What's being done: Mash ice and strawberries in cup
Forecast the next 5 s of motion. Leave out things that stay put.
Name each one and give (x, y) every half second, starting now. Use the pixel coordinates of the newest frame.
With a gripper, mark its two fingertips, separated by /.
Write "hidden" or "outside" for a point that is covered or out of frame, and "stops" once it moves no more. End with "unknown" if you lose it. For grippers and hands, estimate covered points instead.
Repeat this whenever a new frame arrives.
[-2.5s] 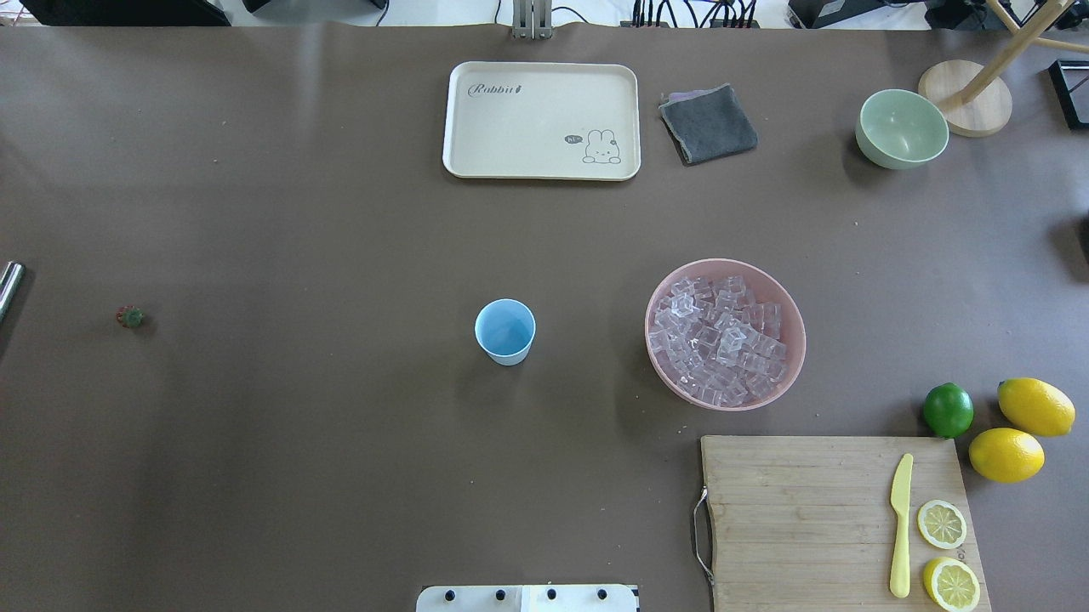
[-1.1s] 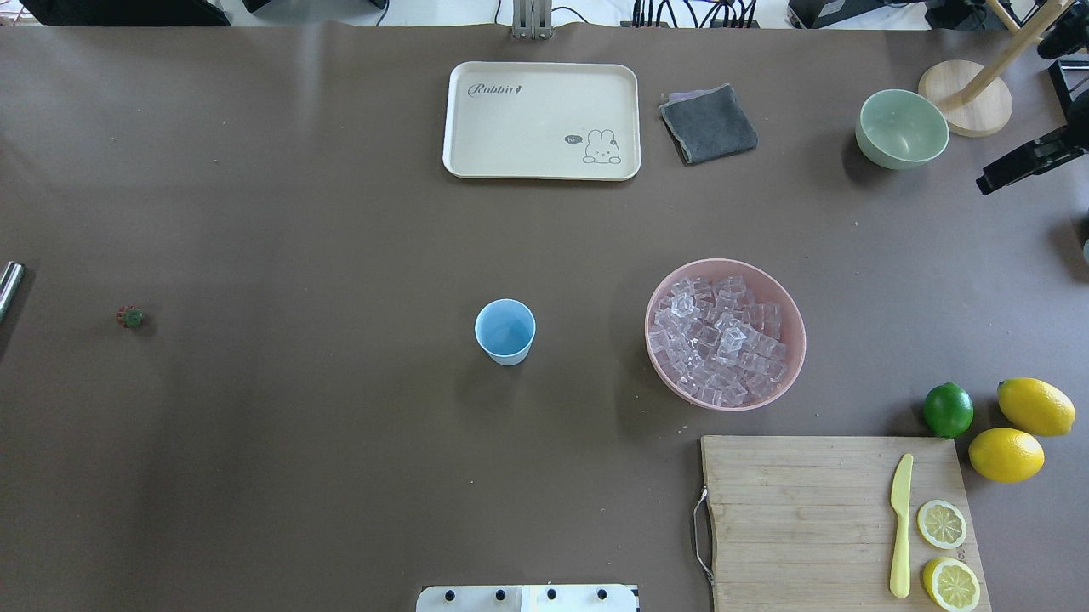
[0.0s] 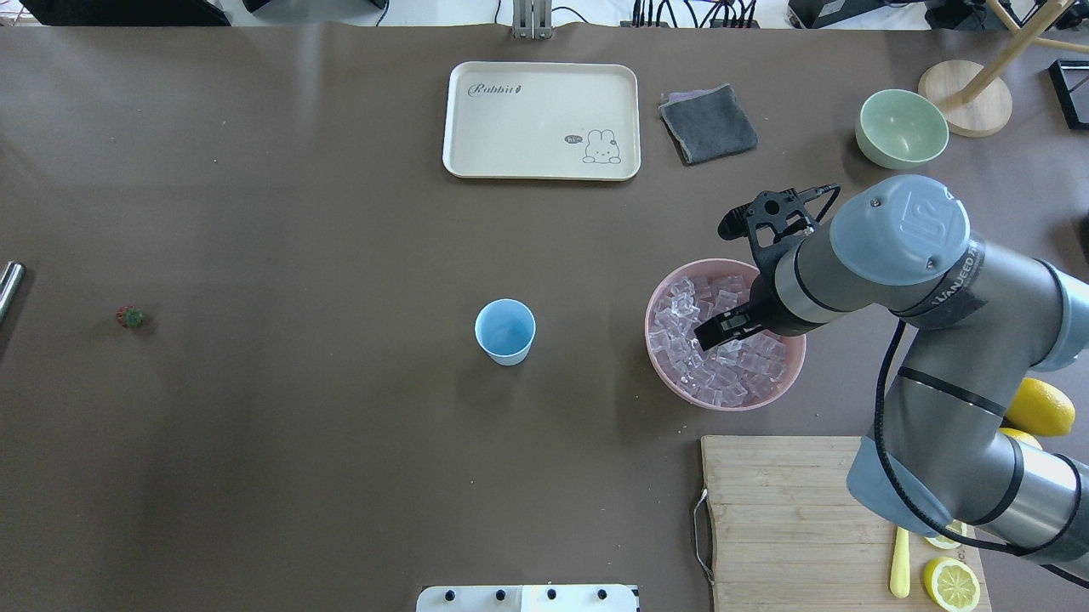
clear ice cube: (708, 347) (708, 347) (708, 347) (708, 342) (707, 332) (653, 298) (559, 295) (506, 311) (504, 325) (505, 328) (505, 336)
robot's right gripper: (709, 339)/(770, 315) (709, 347)/(753, 332) (714, 346)/(754, 333) (722, 343)/(740, 337) (719, 330)/(735, 326) (654, 292)/(671, 288) (546, 291)/(564, 289) (501, 304)/(519, 302) (491, 321)/(509, 318) (507, 315)/(567, 307) (623, 307)/(692, 296)

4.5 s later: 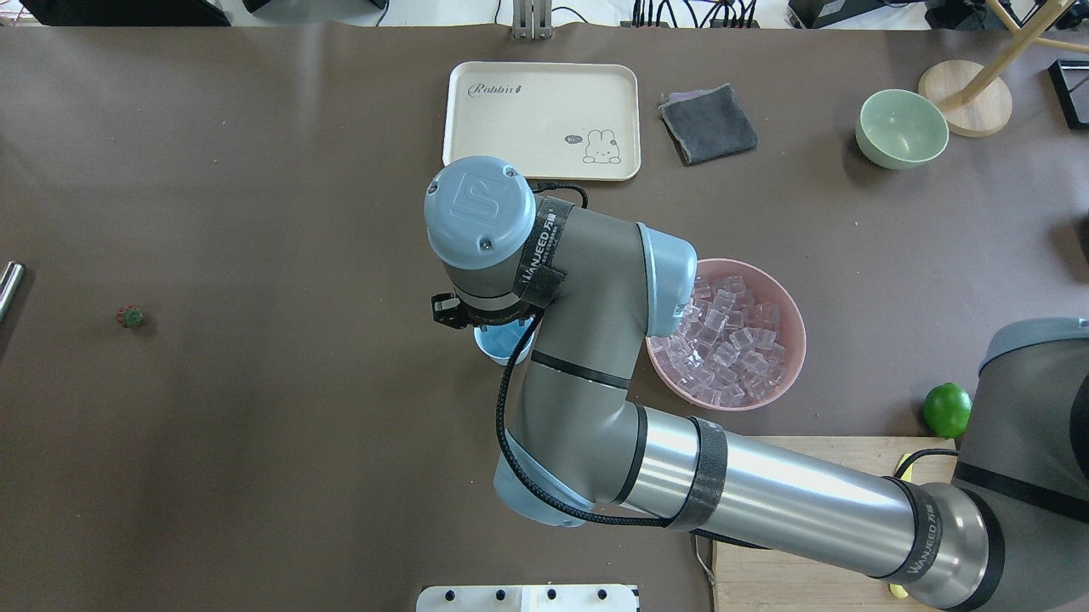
robot's right gripper: (504, 316)/(563, 307) (620, 307)/(690, 296) (658, 308)/(722, 281) (670, 301)/(719, 254) (657, 312)/(701, 266) (666, 304)/(701, 268) (677, 314)/(704, 285) stops

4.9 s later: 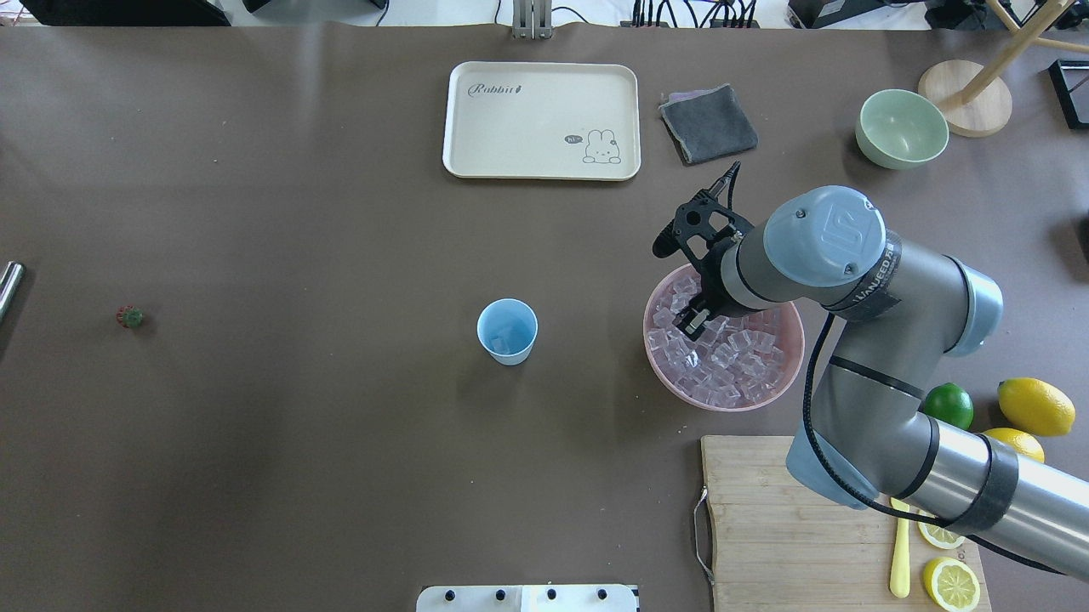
clear ice cube: (687, 330) (688, 329) (691, 325) hidden hidden hidden hidden hidden hidden hidden (512, 337)
robot's right gripper: (682, 319)/(707, 290) (686, 312)/(698, 299) (687, 308)/(700, 295) (647, 305)/(663, 294) (544, 317)/(562, 308) (504, 331)/(523, 323) (504, 336)/(522, 328) (501, 336)/(520, 327) (488, 338)/(546, 312) (577, 328)/(641, 298) (662, 319)/(725, 290)

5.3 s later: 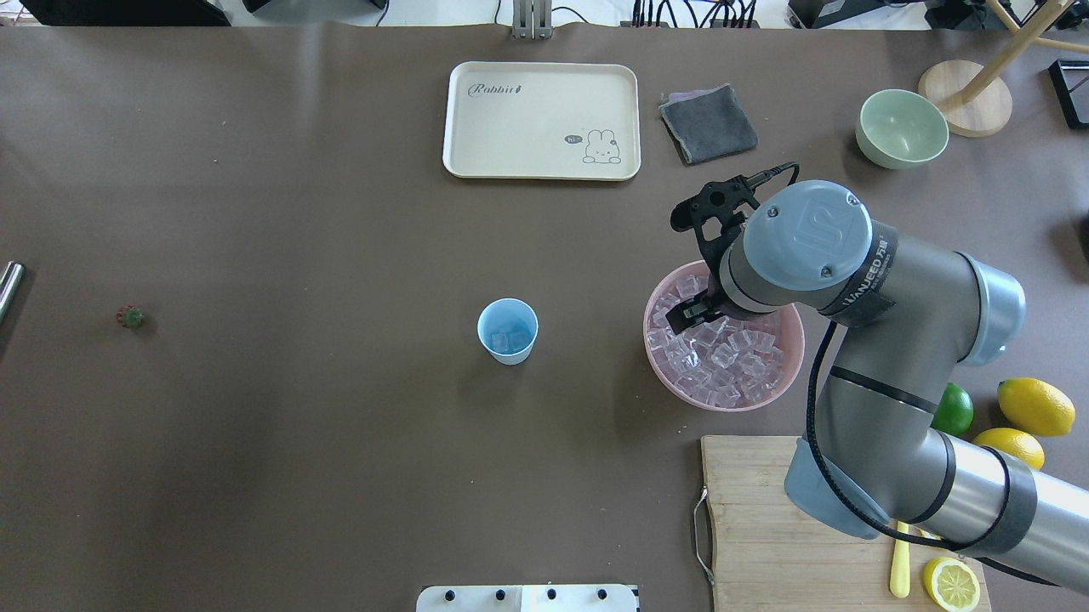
robot's right gripper: (690, 319)/(752, 290) (716, 337)/(778, 307) (705, 355)/(766, 324) (682, 351)/(739, 321) (686, 338)/(741, 308) (695, 333)/(739, 308) (705, 328)/(732, 312) (709, 327)/(728, 315) (701, 314)/(721, 302) (594, 307)/(617, 298) (486, 314)/(511, 306)

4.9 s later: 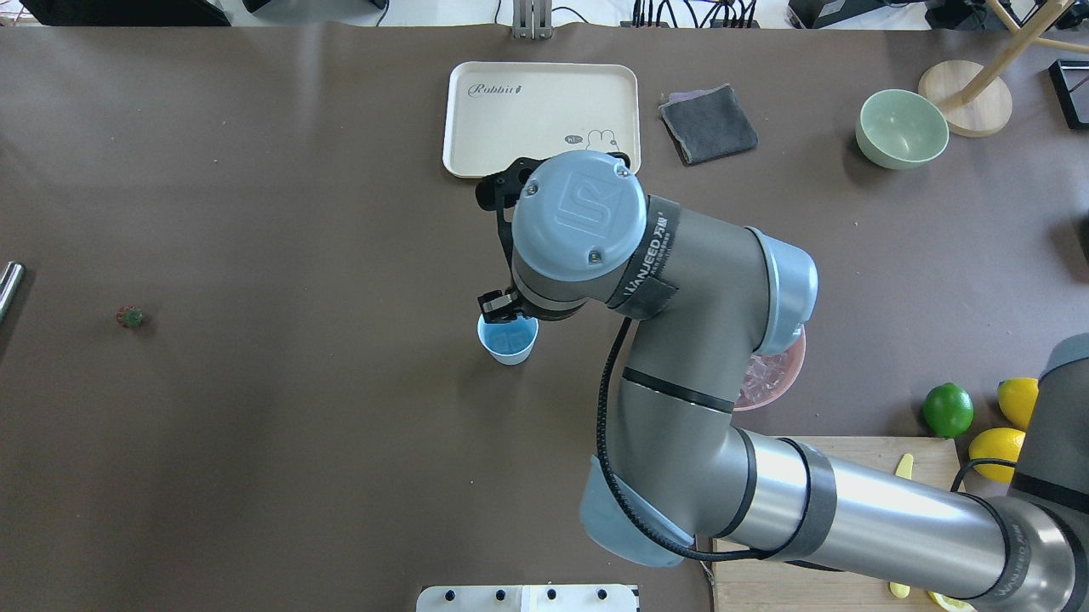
robot's left gripper: outside outside outside outside outside outside outside/(20, 241) (41, 272)/(107, 267) (81, 306)/(141, 307) (107, 320)/(164, 326) (120, 323)/(160, 327)
robot's right gripper: (498, 312)/(523, 304) (483, 322)/(507, 314) (487, 319)/(511, 312) (488, 328)/(522, 317) (557, 303)/(623, 279) (725, 238)/(788, 209) (895, 196)/(955, 161) outside outside outside outside

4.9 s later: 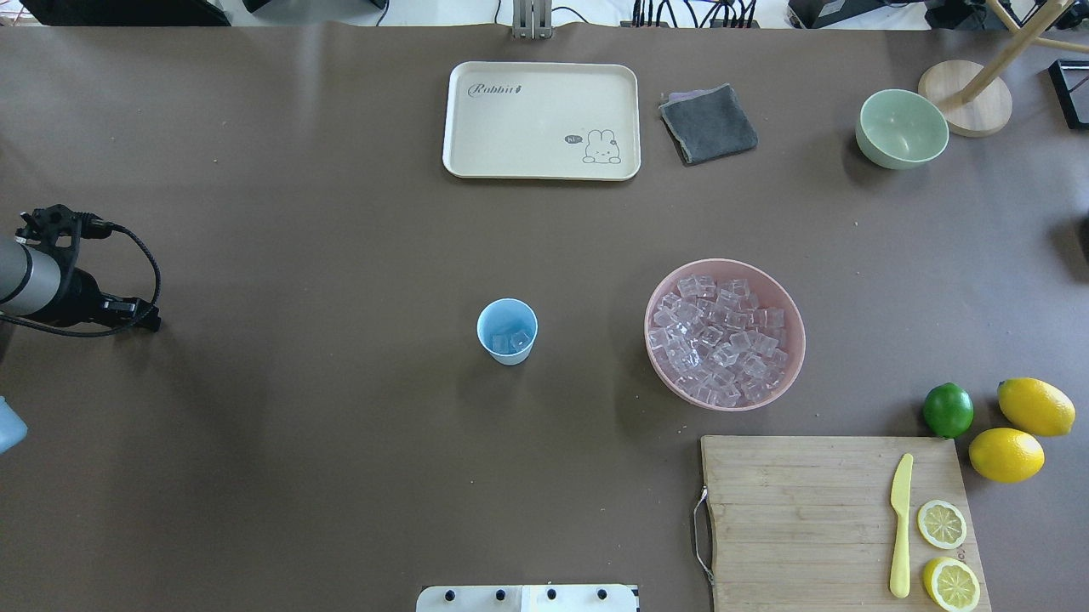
red strawberry: hidden hidden hidden hidden (354, 253) (430, 276) (490, 303) hidden hidden (501, 341) (513, 328)
robot's left gripper: (114, 322)/(162, 327) (128, 320)/(151, 323) (124, 306)/(147, 308) (184, 262)/(208, 263) (317, 251)/(342, 247) (429, 282)/(455, 276) (483, 312)/(510, 307) (492, 330)/(518, 326) (497, 332)/(523, 329) (485, 329)/(527, 323) (421, 313)/(488, 307)

